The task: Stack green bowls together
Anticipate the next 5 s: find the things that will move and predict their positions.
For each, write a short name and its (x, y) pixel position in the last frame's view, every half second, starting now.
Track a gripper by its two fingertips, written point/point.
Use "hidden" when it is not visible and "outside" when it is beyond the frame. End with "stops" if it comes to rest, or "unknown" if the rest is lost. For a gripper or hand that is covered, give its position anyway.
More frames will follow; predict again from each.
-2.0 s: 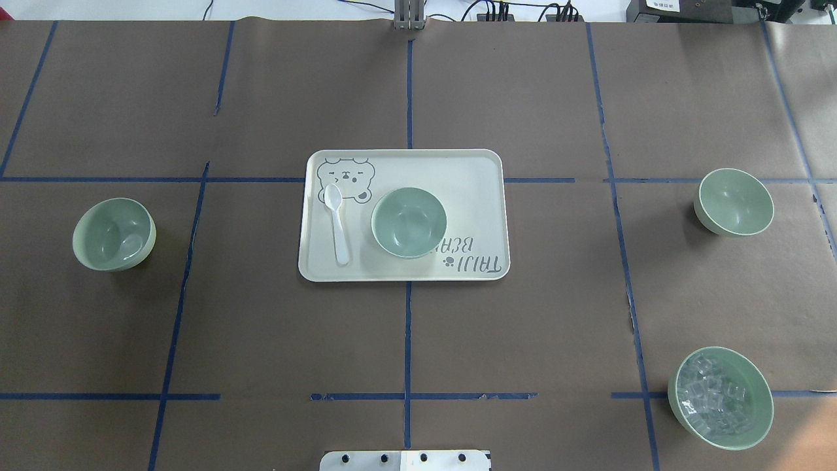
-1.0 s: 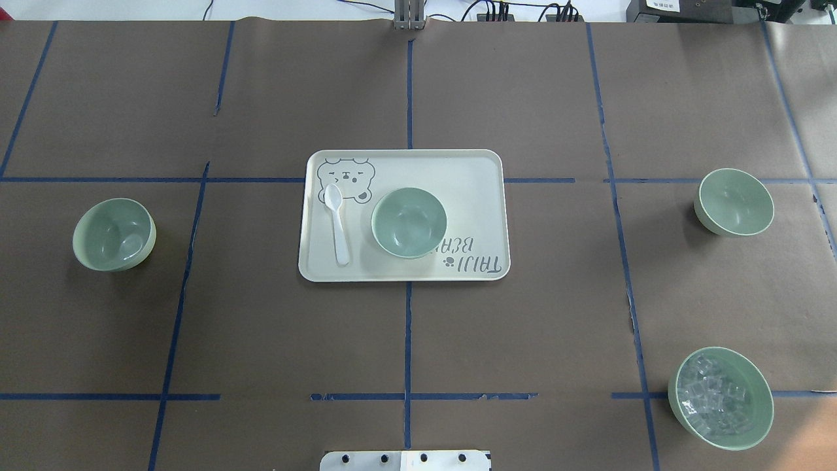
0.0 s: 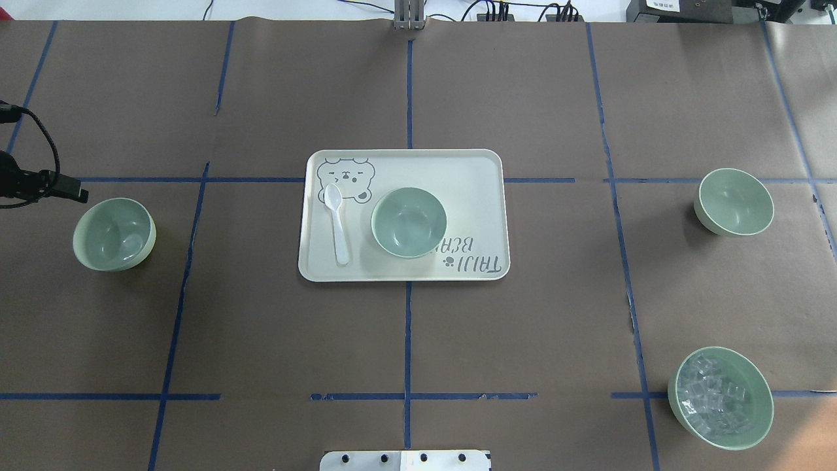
green bowl: (114, 234) (114, 234) (114, 234) (119, 220) (124, 206) (159, 164) (180, 146) (229, 143) (316, 164) (381, 186) (402, 196)
green bowl: (734, 203) (734, 203) (734, 203) (734, 203) (734, 203) (734, 203) (734, 203) (732, 199) (734, 183) (737, 161) (729, 148)
robot's left gripper: (37, 195)/(83, 196) (65, 213)/(107, 213) (80, 220)/(105, 220) (91, 225)/(94, 225) (94, 205)/(97, 205) (127, 171)/(129, 170) (146, 157)/(148, 156) (189, 155)/(191, 154) (278, 183)/(280, 182) (352, 206)/(354, 204) (367, 214)/(369, 213)
robot's right gripper: outside outside outside outside (801, 148)/outside (741, 175)/(780, 177) (732, 194)/(769, 195) (741, 199)/(747, 199) (750, 186)/(752, 186) (753, 166)/(754, 167) (745, 154)/(747, 154)

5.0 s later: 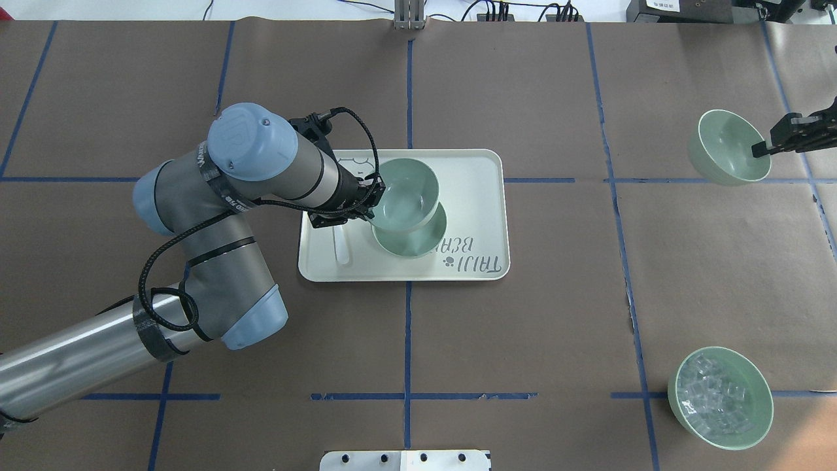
green bowl: (402, 195) (408, 208) (411, 218) stops
green bowl: (730, 148) (727, 146) (692, 149) (585, 161) (480, 173) (437, 190) (415, 207) (411, 216) stops
robot's left gripper: (366, 213)/(368, 212) (375, 223)/(377, 222) (356, 224)/(384, 210) (302, 188)/(349, 170) (222, 149)/(273, 138) (174, 133)/(226, 127) (167, 133)/(220, 128) (166, 134)/(218, 128) (154, 126)/(207, 122) (66, 106)/(121, 109) outside
robot's right gripper: (746, 154)/(747, 155) (742, 153)/(743, 153) (721, 149)/(722, 149) (622, 153)/(624, 153) (509, 178)/(511, 178) (456, 197)/(459, 197) (443, 206)/(447, 206) (417, 206)/(458, 211) (452, 173)/(503, 182) (570, 155)/(624, 152) (749, 163)/(798, 149)

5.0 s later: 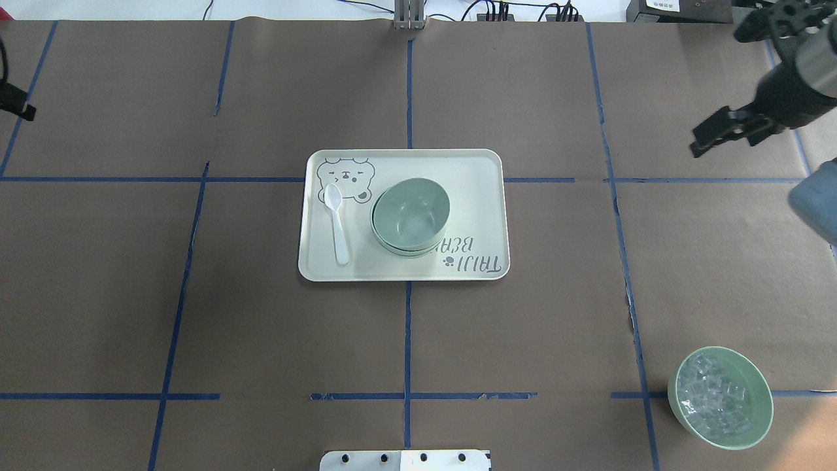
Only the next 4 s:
robot's right gripper: (732, 160)/(781, 147) outside outside outside outside stops

